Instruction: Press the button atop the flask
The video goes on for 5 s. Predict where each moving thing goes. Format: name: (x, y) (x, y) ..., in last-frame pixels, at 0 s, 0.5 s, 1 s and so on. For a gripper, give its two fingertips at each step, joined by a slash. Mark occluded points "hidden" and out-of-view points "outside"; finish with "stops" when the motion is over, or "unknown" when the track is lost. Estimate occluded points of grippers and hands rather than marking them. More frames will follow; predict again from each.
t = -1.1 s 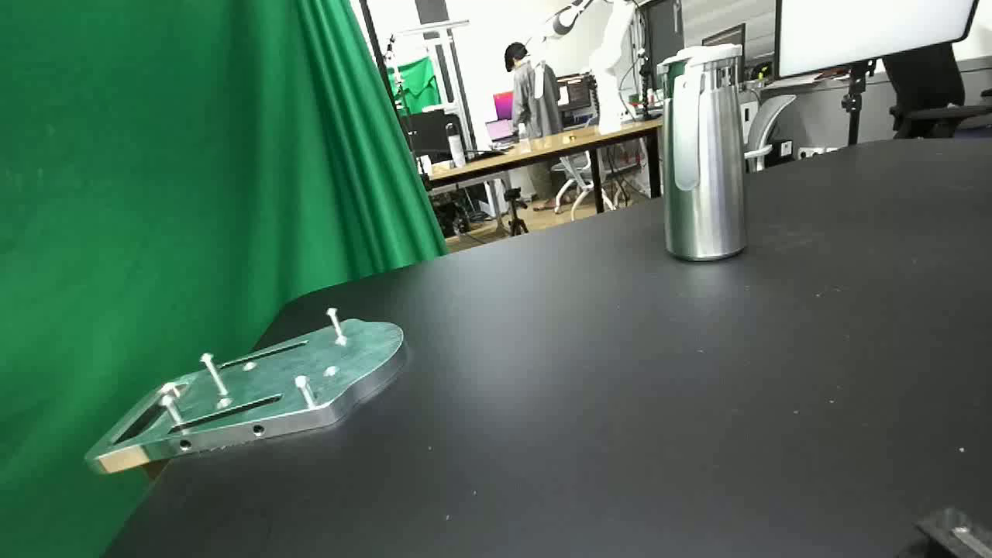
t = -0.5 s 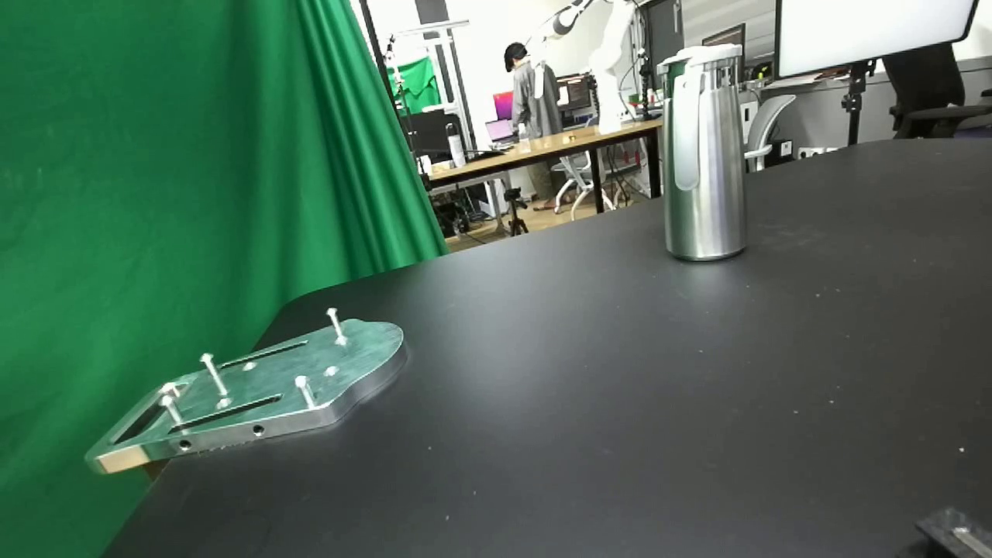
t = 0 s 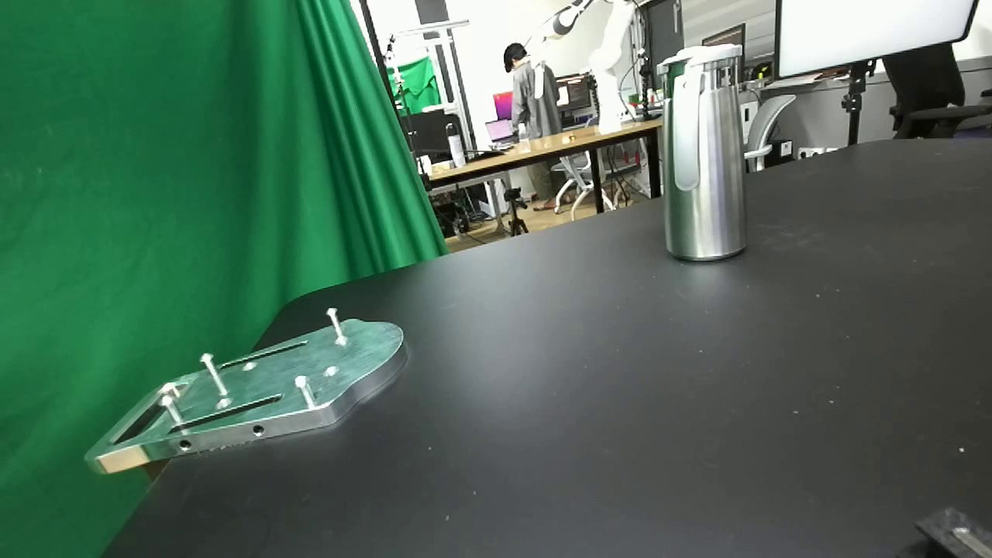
black robot gripper: outside outside outside outside outside outside (680, 33)/(687, 31) (684, 41)/(690, 40) (687, 54)/(693, 53) (688, 31)/(694, 28) outside

